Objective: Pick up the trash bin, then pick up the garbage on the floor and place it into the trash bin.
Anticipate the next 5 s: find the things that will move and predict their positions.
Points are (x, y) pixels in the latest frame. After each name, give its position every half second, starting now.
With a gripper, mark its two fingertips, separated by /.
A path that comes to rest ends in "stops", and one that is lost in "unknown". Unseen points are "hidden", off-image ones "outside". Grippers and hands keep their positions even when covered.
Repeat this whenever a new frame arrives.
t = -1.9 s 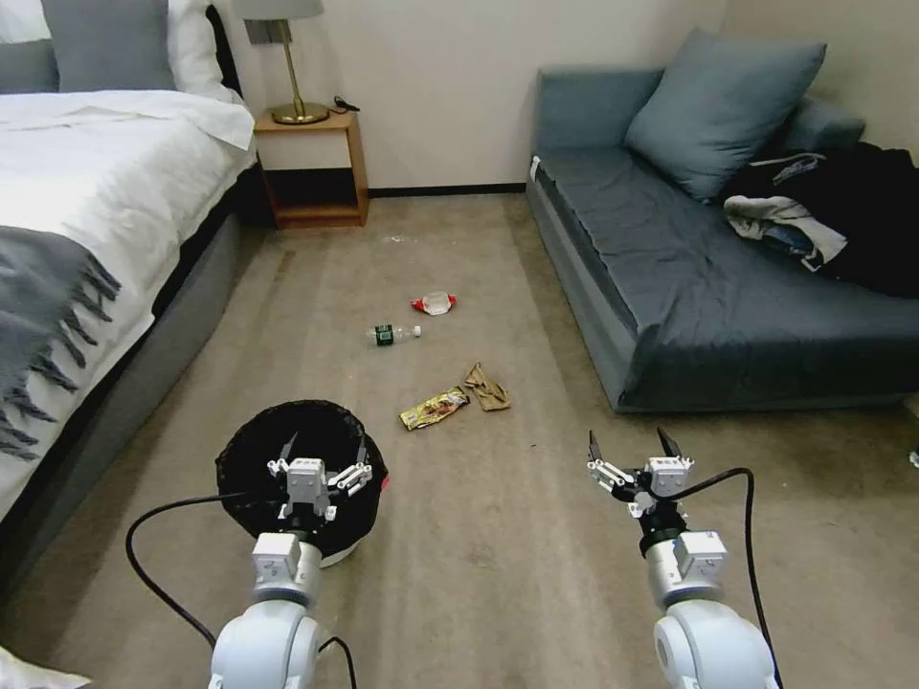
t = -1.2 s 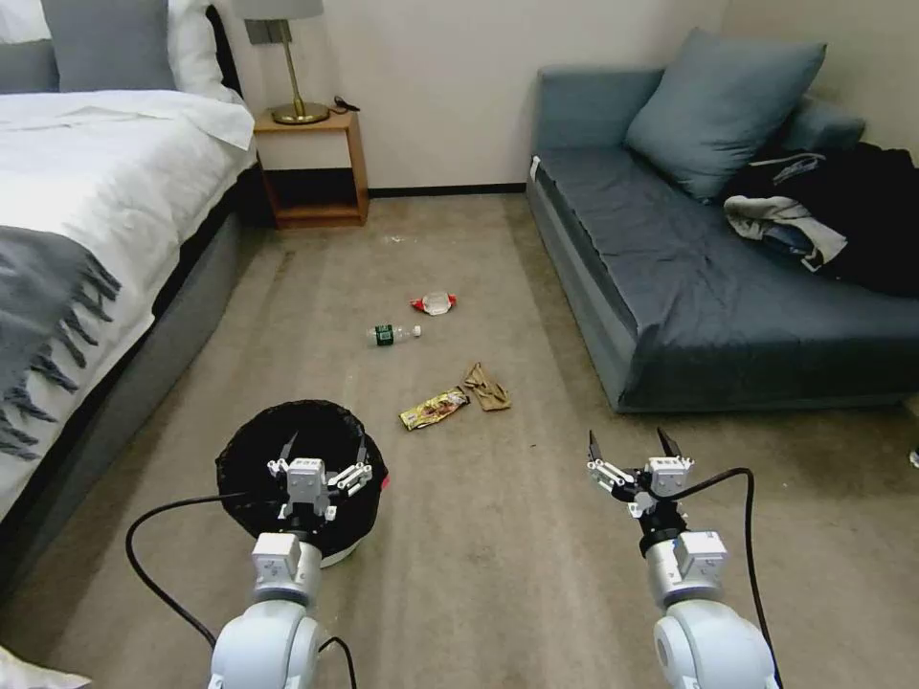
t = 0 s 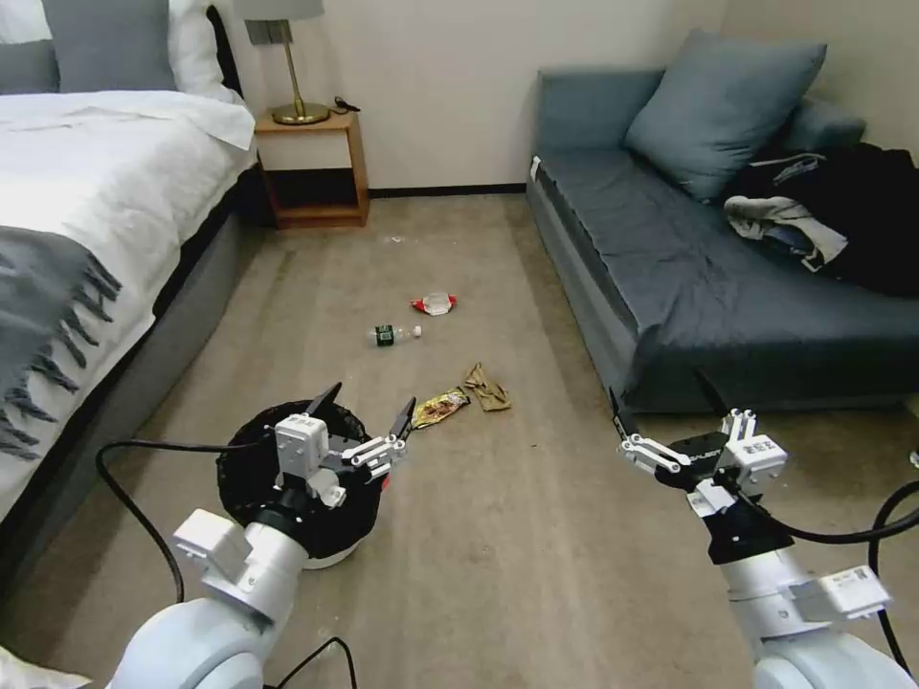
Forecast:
trash bin with black liner: (303, 482) (303, 482) (303, 482) (303, 482) (303, 482) (303, 482) (303, 482) (305, 481) (308, 477) (304, 451) (295, 429)
robot's left gripper: (339, 389)/(411, 403) (290, 391)/(363, 396) (216, 381)/(284, 371) (215, 430)/(275, 411) (198, 459)/(258, 438) (210, 469)/(267, 448) (218, 482)/(273, 458) (235, 476)/(263, 464) (246, 476)/(247, 475) (235, 442)/(237, 441) (233, 430)/(234, 429)
robot's right gripper: (697, 374)/(614, 393) (677, 375)/(599, 397) (659, 378)/(586, 400) (645, 385)/(575, 407) (633, 390)/(567, 411) (628, 394)/(564, 414) (631, 398)/(566, 419) (635, 404)/(569, 425) (636, 407)/(570, 427) (639, 404)/(571, 423) (629, 410)/(561, 430)

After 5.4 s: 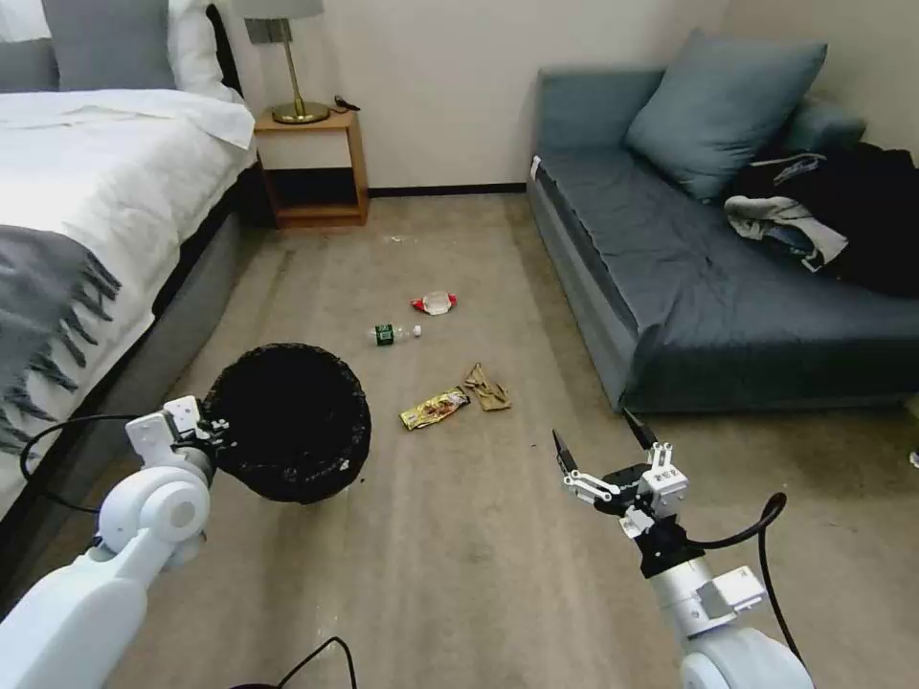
trash bin with black liner: (287, 422) (279, 417) (273, 413) (267, 409) (264, 409) stops
crumpled brown paper bag: (487, 389) (487, 390) (487, 395) (487, 408) (489, 422) (490, 438) (491, 456) (489, 474) (492, 495) (492, 519) (494, 543)
gold snack wrapper: (434, 409) (434, 410) (434, 416) (433, 429) (432, 444) (431, 462) (430, 481) (426, 501) (425, 525) (423, 553) (421, 579)
robot's left gripper: (222, 421)/(223, 421) (213, 415)/(215, 415) (207, 413)/(209, 413) (199, 408)/(201, 407) (196, 410)/(197, 409) (193, 408)/(195, 407) (192, 408)/(194, 408) (191, 406)/(193, 406) (192, 406)/(194, 405) (195, 411)/(197, 410) (186, 414)/(188, 413)
robot's right gripper: (626, 413)/(557, 434) (622, 415)/(554, 438) (619, 415)/(551, 438) (614, 415)/(547, 438) (608, 419)/(542, 442) (605, 420)/(539, 444) (600, 423)/(534, 447) (595, 419)/(530, 444) (591, 420)/(527, 445) (588, 422)/(524, 448) (583, 424)/(520, 451)

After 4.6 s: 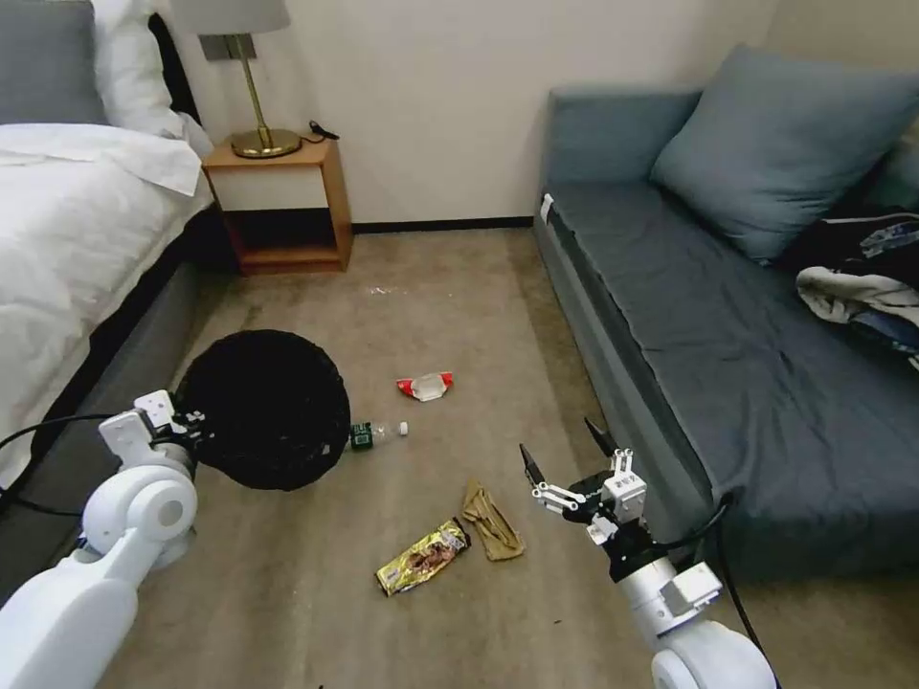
crumpled brown paper bag: (492, 524) (494, 547) (495, 561) (495, 561) (495, 561) (495, 561) (495, 561) (495, 561) (497, 560) (501, 538) (462, 471)
gold snack wrapper: (422, 558) (421, 584) (421, 600) stops
robot's left gripper: (194, 412)/(195, 411) (185, 414)/(187, 413) (181, 410)/(183, 409) (193, 416)/(194, 415) (206, 423)/(208, 422) (192, 423)/(194, 423) (193, 425)/(195, 425) (189, 428)/(191, 427) (191, 427)/(193, 426) (190, 427)/(193, 426) (182, 428)/(184, 426)
robot's right gripper: (587, 423)/(524, 449) (582, 425)/(519, 451) (548, 428)/(491, 466) (487, 500)/(454, 559) (518, 512)/(484, 556) (501, 527)/(466, 566) (511, 528)/(476, 568) (513, 535)/(480, 575) (516, 543)/(487, 576) (513, 556)/(502, 567) (500, 450)/(500, 450)

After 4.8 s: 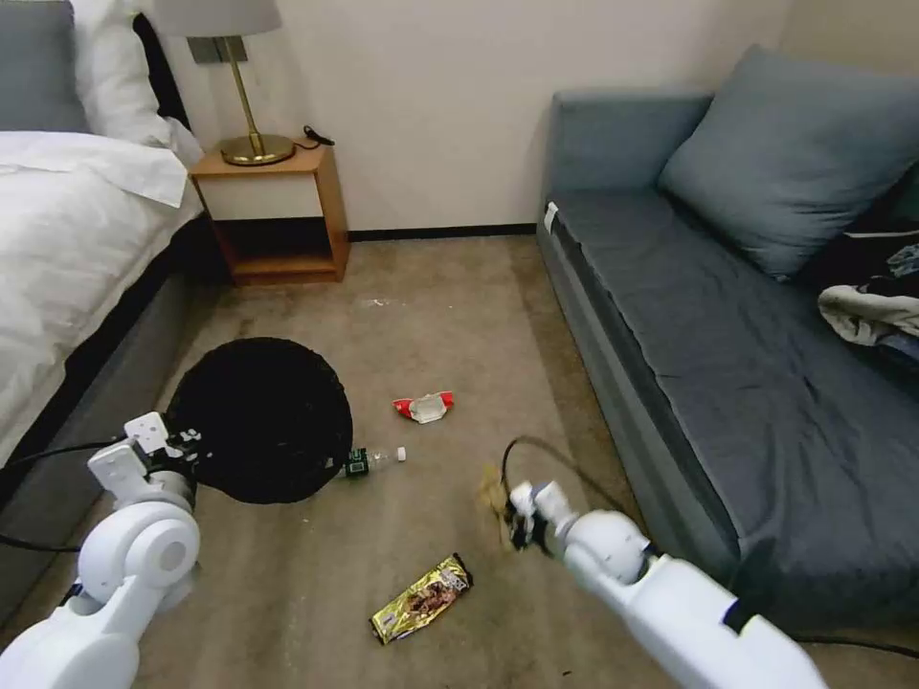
trash bin with black liner: (260, 419) (260, 421) (259, 423) (259, 422) (262, 419) (263, 419) (263, 420) (261, 423) (260, 428) (261, 434) (263, 438)
crumpled brown paper bag: (504, 508) (399, 415) (307, 369) (257, 385) (248, 388) hidden hidden hidden (295, 452) (298, 457) (299, 460)
robot's left gripper: (187, 427)/(189, 426) (183, 427)/(185, 426) (190, 433)/(192, 432) (190, 431)/(192, 430) (191, 429)/(193, 428) (189, 427)/(190, 426) (192, 427)/(194, 426) (184, 430)/(187, 429) (185, 435)/(186, 434) (189, 443)/(191, 442) (189, 449)/(190, 448)
robot's right gripper: (507, 522)/(507, 523) (424, 366)/(424, 366) (294, 394)/(294, 394) (258, 403)/(258, 403) (264, 404)/(249, 416) (292, 387)/(254, 423) (324, 341)/(278, 380) (474, 323)/(447, 366) (460, 465)/(477, 518) (420, 528)/(453, 576) (402, 564)/(439, 610)

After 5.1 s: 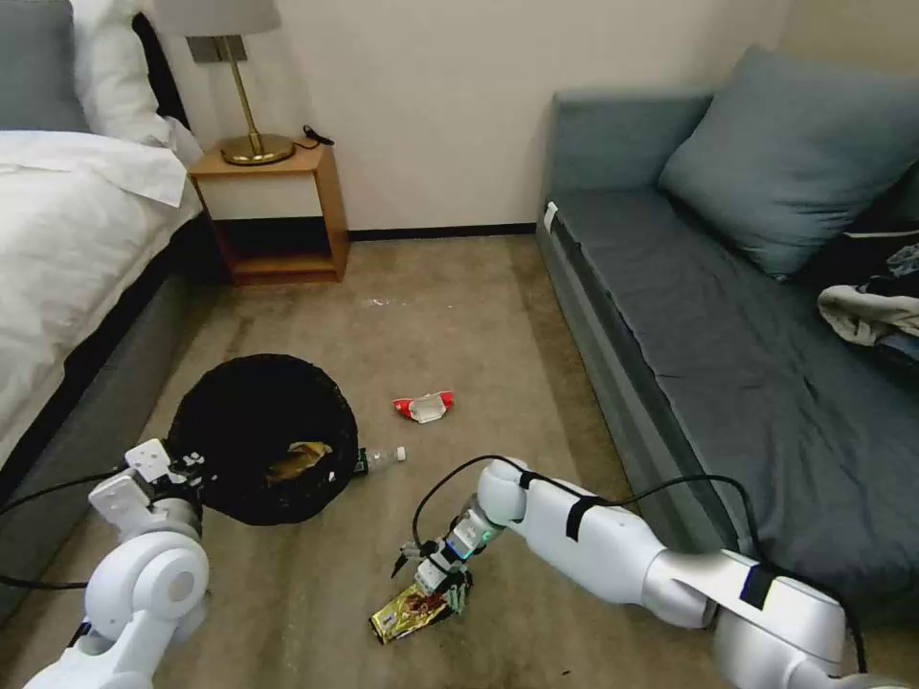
gold snack wrapper: (421, 600) (421, 600) (421, 600) (420, 600) (417, 600) (416, 600) (420, 600) (427, 591) (435, 581) (457, 547) (486, 449)
robot's right gripper: (396, 574)/(434, 620) (396, 568)/(433, 610) (410, 568)/(447, 609) (416, 576)/(454, 617) (416, 568)/(449, 607) (416, 562)/(448, 603) (420, 562)/(451, 603) (437, 572)/(457, 598) (452, 574)/(453, 575) (474, 547)/(474, 548) (505, 471)/(505, 471)

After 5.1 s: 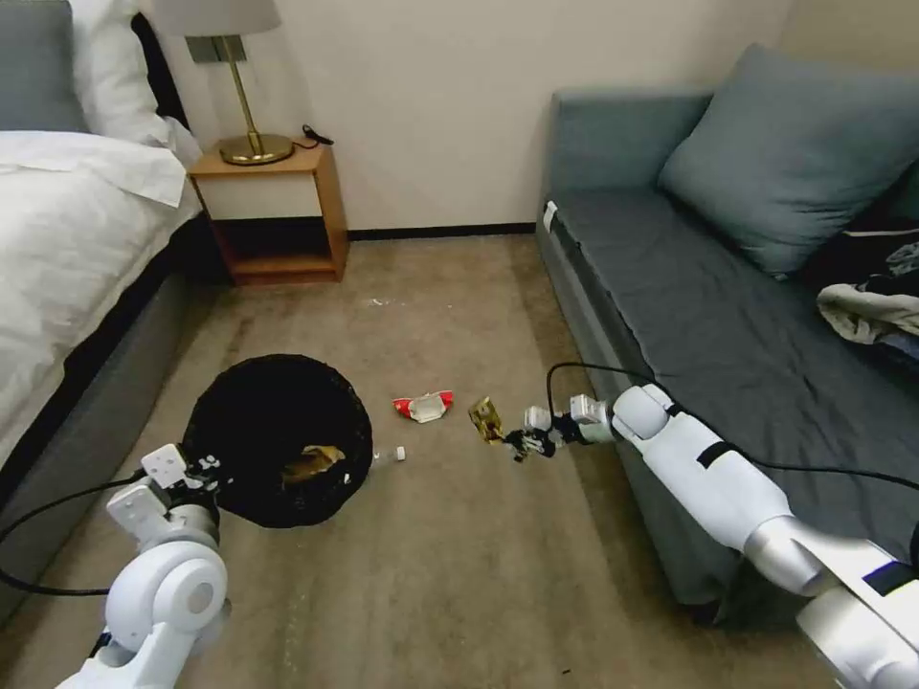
trash bin with black liner: (277, 441) (281, 439) (284, 441) (279, 445) (277, 445) (269, 446) (259, 451) stops
gold snack wrapper: (492, 426) (372, 383) (280, 389) (254, 419) (247, 436) (238, 448) (227, 456) stops
robot's left gripper: (204, 453)/(206, 452) (211, 449)/(213, 448) (210, 453)/(212, 451) (204, 458)/(206, 457) (203, 456)/(205, 455) (197, 456)/(199, 455) (180, 463)/(182, 462) (179, 473)/(182, 472) (186, 473)/(188, 472) (177, 472)/(179, 471) (177, 467)/(179, 466)
robot's right gripper: (509, 446)/(509, 446) (366, 380)/(366, 380) (282, 418)/(282, 418) (278, 430)/(275, 441) (290, 416)/(275, 462) (315, 363)/(288, 421) (462, 297)/(400, 322) (550, 353)/(484, 367) (612, 424)/(541, 433) (606, 457)/(535, 468) (597, 459)/(527, 471)

